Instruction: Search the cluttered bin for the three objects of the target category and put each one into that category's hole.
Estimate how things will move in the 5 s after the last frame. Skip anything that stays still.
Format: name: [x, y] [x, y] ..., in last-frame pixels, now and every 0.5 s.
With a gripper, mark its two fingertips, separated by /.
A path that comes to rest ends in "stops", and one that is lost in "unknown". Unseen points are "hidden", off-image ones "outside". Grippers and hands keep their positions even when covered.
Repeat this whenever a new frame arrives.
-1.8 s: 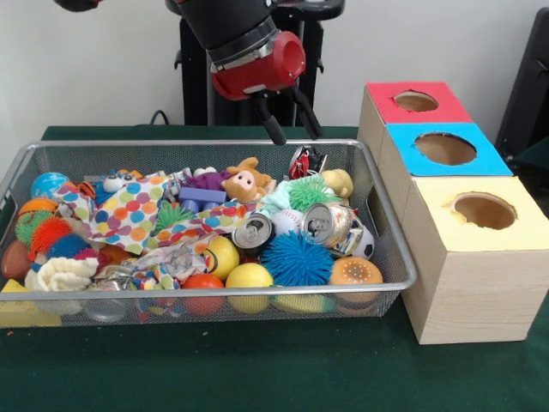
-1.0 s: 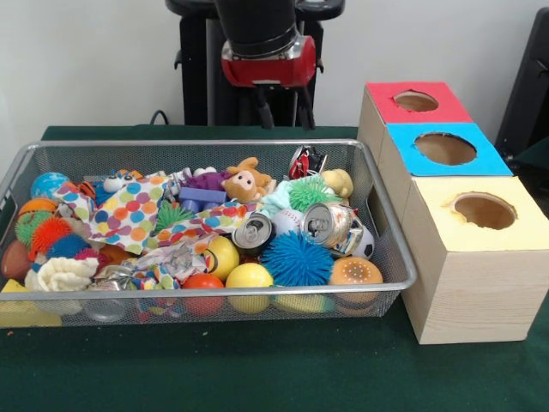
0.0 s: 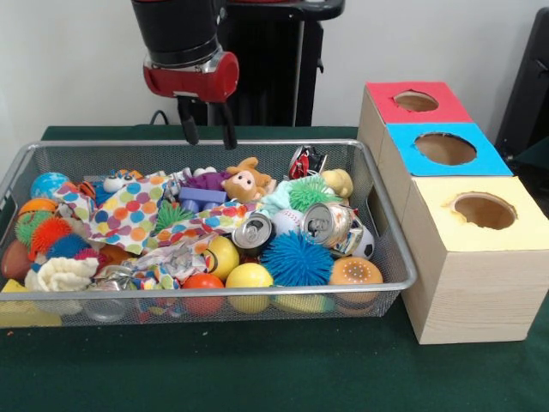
gripper: [224, 146]/[195, 143] [207, 156]/[179, 152] [193, 159]/[165, 154] [164, 151]/[137, 146] [163, 150]/[136, 145] [173, 150]/[146, 145] [163, 153]/[137, 147] [154, 154]/[130, 148] [155, 154]/[130, 148] [156, 153]/[132, 148] [158, 150]/[133, 144]

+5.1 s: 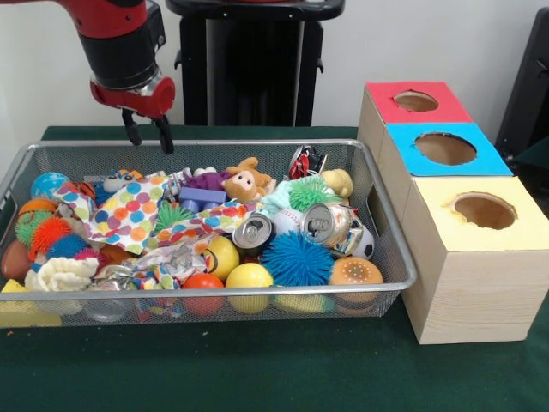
large polka-dot paper: [118, 212] [118, 212] [118, 212] [118, 212] [118, 212] [118, 213] [116, 217] [115, 219] [114, 221] [110, 224] [109, 226]
gripper: [159, 151]/[135, 145] [173, 165]/[148, 159] [173, 177]/[147, 173] [166, 180]/[139, 177] [172, 192]/[146, 189] [171, 205]/[145, 202] [177, 221]/[151, 218] stops

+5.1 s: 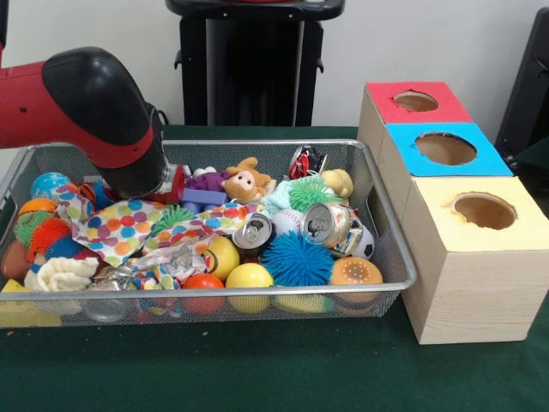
multicolored spiky caterpillar toy: hidden hidden hidden hidden hidden [154, 203] [139, 195] [123, 196] [137, 188] [169, 176] [171, 161]
blue spiky ball: [118, 202] [118, 202] [118, 204] [118, 204] [116, 207] hidden hidden [107, 208] [114, 210] [136, 214] [157, 211]
large polka-dot paper: [109, 227] [108, 229] [106, 231] [106, 232] [101, 230] [90, 224] [76, 214] [67, 205] [70, 212] [54, 209] [47, 212]
long polka-dot paper: [204, 225] [204, 225] [204, 225] [204, 226] [206, 228] [208, 232] [206, 232] [203, 230] [202, 229] [205, 227] [213, 237]
gripper: [178, 221]/[152, 220] [178, 223]/[152, 222] [166, 227]/[160, 227] [162, 228]/[162, 228] [156, 225]/[156, 225] [144, 208]/[144, 208] [121, 192]/[121, 192] [103, 178]/[103, 178] [115, 167]/[115, 167] [152, 154]/[152, 154] [154, 135]/[154, 135]

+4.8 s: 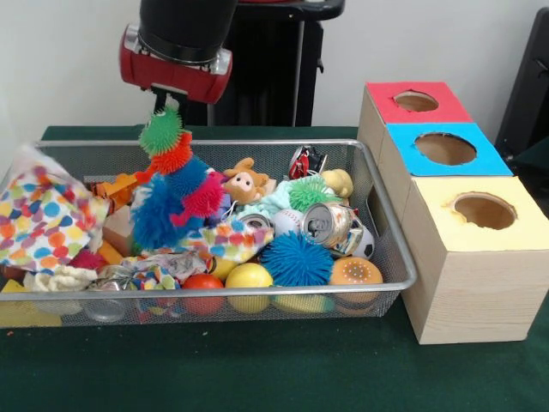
multicolored spiky caterpillar toy: [178, 167] [159, 154] [144, 150] [176, 149] [204, 147] [212, 144] [214, 141] [219, 139] [227, 145] [240, 150] [244, 152]
blue spiky ball: [166, 213] [145, 208] [134, 203] [160, 199] [185, 196] [193, 192] [195, 188] [199, 186] [207, 193] [217, 200] [221, 203]
long polka-dot paper: [216, 240] [208, 231] [206, 229] [208, 233] [209, 236] [209, 235] [208, 233] [208, 233] [209, 241] [207, 248] [206, 249]
gripper: [161, 143]/[161, 143] [138, 127]/[138, 127] [124, 123]/[124, 123] [147, 122]/[147, 122] [186, 122]/[186, 122] [194, 118]/[194, 118] [194, 114]/[194, 114] [200, 111]/[200, 111] [209, 118]/[209, 118] [222, 122]/[222, 122] [230, 125]/[230, 125]

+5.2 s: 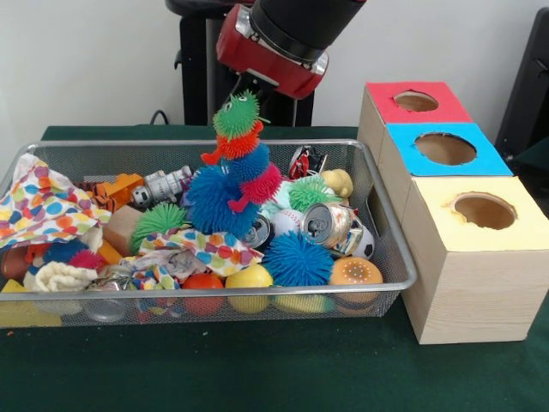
multicolored spiky caterpillar toy: [244, 152] [240, 270] stops
blue spiky ball: [222, 203] [233, 221] [214, 215] [213, 215] [213, 215] [213, 215] [213, 215] [213, 215] [213, 215] [212, 216] [208, 216]
long polka-dot paper: [206, 249] [178, 252] [179, 254] [179, 254] [179, 254] [179, 254] [179, 254] [179, 255] [179, 256] stops
crumpled whitish paper: [168, 264] [158, 266] [158, 266] [158, 266] [158, 266] [158, 266] [158, 266] [158, 266] [157, 268] [156, 272] [153, 273]
gripper: [227, 123]/[227, 123] [230, 123]/[196, 107] [227, 119]/[193, 102] [186, 145]/[148, 129] [117, 178]/[80, 162] [138, 200]/[102, 186] [159, 223]/[123, 211] [146, 241]/[111, 230] [151, 263]/[117, 253] [157, 279]/[123, 270] [143, 278]/[116, 271]

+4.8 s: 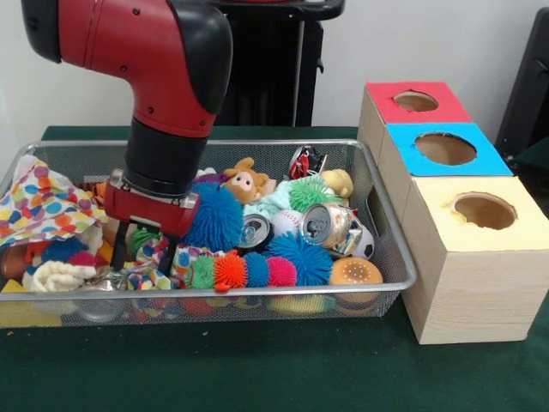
crumpled polka-dot paper: [151, 291] [148, 294] [151, 290] [154, 241] [181, 195] [194, 175] [218, 151] [237, 132] [224, 130] [210, 132] [216, 154]
long polka-dot paper: [178, 260] [178, 258] [180, 258] [179, 254] [176, 248] stops
crumpled whitish paper: [154, 274] [153, 271] [155, 269] [151, 265] [144, 258] stops
gripper: [151, 279]/[117, 271] [118, 273]/[118, 273] [124, 270]/[124, 270] [166, 217]/[166, 217] [187, 148]/[187, 148] [183, 124]/[183, 124] [202, 98]/[202, 98] [227, 77]/[227, 77] [210, 76]/[210, 76] [198, 81]/[198, 81] [191, 86]/[189, 85]

